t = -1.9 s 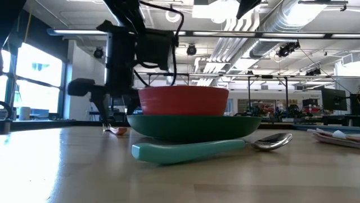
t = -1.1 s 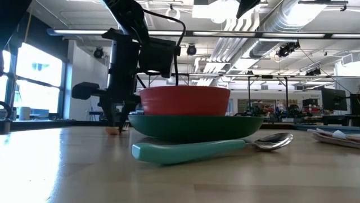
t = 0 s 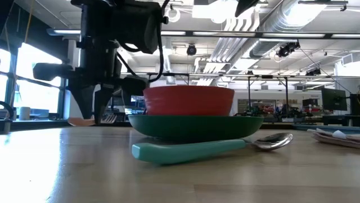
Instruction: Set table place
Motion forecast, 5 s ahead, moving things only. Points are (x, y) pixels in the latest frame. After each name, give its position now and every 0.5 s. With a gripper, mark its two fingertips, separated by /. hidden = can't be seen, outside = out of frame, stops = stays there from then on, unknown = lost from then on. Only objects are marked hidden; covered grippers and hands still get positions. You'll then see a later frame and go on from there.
fork with peach handle: (92, 121) (89, 129) (89, 133) stops
green plate: (196, 128) (196, 128) (196, 128) (196, 128) (196, 128) (196, 128) (196, 128) (196, 128) (193, 128) (189, 128) (186, 129)
robot's left gripper: (92, 124)/(96, 124) (89, 131)/(94, 132) (84, 133)/(99, 136) (89, 75)/(105, 78) (121, 4)/(128, 3) outside outside stops
robot's right gripper: (235, 16)/(235, 17) (235, 15)/(235, 17) (235, 15)/(235, 17) (236, 15)/(236, 17) (226, 34)/(227, 36) (203, 57)/(203, 58) (228, 39)/(228, 39) (261, 31)/(261, 31) (259, 105)/(259, 105) (244, 123)/(244, 123) (237, 116)/(237, 116)

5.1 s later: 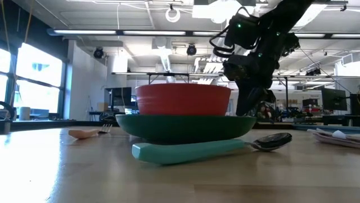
spoon with teal handle: (211, 149) (211, 149) (211, 149) (211, 149) (211, 149) (211, 149) (211, 149) (211, 149) (211, 149) (213, 149) (219, 150)
robot's right gripper: (237, 116)/(237, 116) (265, 93)/(265, 93) (270, 82)/(270, 82) (299, 101)/(305, 108) (281, 87)/(291, 102) (217, 39)/(221, 46) (131, 104)/(131, 104) (131, 141)/(131, 141) (151, 127)/(151, 127) (127, 134)/(127, 134) (142, 149)/(142, 149)

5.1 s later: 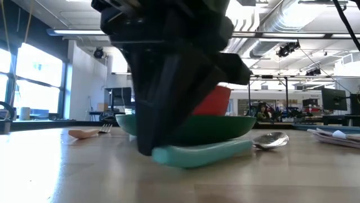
spoon with teal handle: (220, 151) (301, 164) (309, 158) (309, 158) (309, 158) (304, 157) (291, 155) (303, 99) (282, 23) (208, 32) (182, 51)
red bowl: (183, 104) (183, 104) (183, 104) (183, 104) (183, 104) (177, 104) (163, 105) (159, 105) stops
green plate: (186, 129) (186, 129) (186, 129) (186, 129) (186, 129) (180, 128) (165, 127) stops
robot's right gripper: (152, 155)/(152, 155) (274, 181)/(274, 181) (323, 98)/(323, 98) (343, 90)/outside (331, 164)/outside (357, 202)/outside outside outside outside (243, 18)/(245, 21) (221, 32)/(222, 34)

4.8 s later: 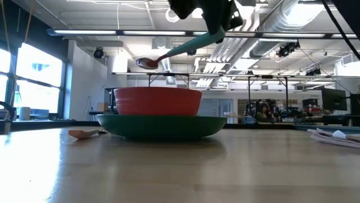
spoon with teal handle: (182, 49) (182, 55) (182, 70) (183, 61) (218, 87) (228, 96) (206, 84) (205, 84) (201, 85) (196, 87) (192, 88)
red bowl: (157, 105) (157, 105) (157, 105) (157, 105) (176, 99) (178, 99) (160, 106) stops
robot's left gripper: outside outside outside outside outside outside outside outside outside outside (121, 11)/(116, 13)
robot's right gripper: (218, 37)/(220, 39) (227, 39)/(228, 42) (224, 55)/(225, 57) (226, 45)/(227, 47) (232, 47)/(234, 49) (272, 70)/(273, 71) (242, 68)/(243, 70) (244, 64)/(248, 68) (235, 65)/(239, 70) (223, 61)/(230, 69) (197, 18)/(203, 24)

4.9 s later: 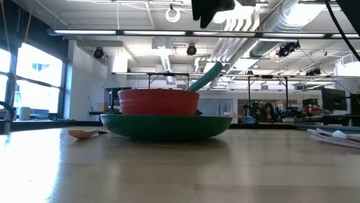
spoon with teal handle: (192, 88) (192, 88) (192, 88) (192, 88) (192, 86) (198, 88) (202, 89) stops
red bowl: (159, 106) (159, 106) (159, 106) (159, 106) (158, 105) (172, 107) (175, 107) stops
green plate: (166, 127) (166, 127) (166, 127) (166, 127) (166, 127) (175, 127) stops
robot's left gripper: (120, 0)/(115, 2) (141, 24)/(132, 25) (158, 83)/(153, 85) (162, 103)/(157, 107) (169, 103)/(169, 103) (178, 101)/(178, 101) (183, 101)/(183, 101) (184, 82)/(183, 83) (136, 60)/(136, 60) (95, 102)/(95, 102) (96, 111)/(96, 111)
robot's right gripper: (197, 24)/(204, 31) (238, 8)/(245, 13) (284, 11)/(290, 16) (294, 21)/(300, 24) (293, 20)/(299, 24) (290, 18)/(296, 23) (291, 18)/(297, 22) (292, 17)/(297, 22) (290, 17)/(295, 22) (289, 16)/(292, 22) (288, 17)/(291, 22)

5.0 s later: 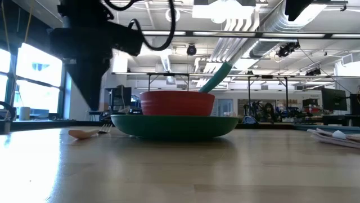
robot's left gripper: (96, 111)/(96, 111) (74, 114)/(74, 114) (78, 122)/(78, 122) (88, 119)/(88, 119) (94, 122)/(94, 122) (99, 133)/(99, 133) (104, 128)/(104, 128) (108, 66)/(108, 66) (89, 43)/(89, 43) (79, 48)/(79, 48) (79, 44)/(79, 44)
robot's right gripper: (288, 17)/(291, 22) (287, 16)/(290, 22) (283, 15)/(286, 20) (282, 14)/(286, 20) (282, 14)/(286, 20) (282, 14)/(286, 20) (282, 15)/(286, 20) (306, 15)/(306, 16) (279, 40)/(279, 40) (303, 48)/(303, 48) outside

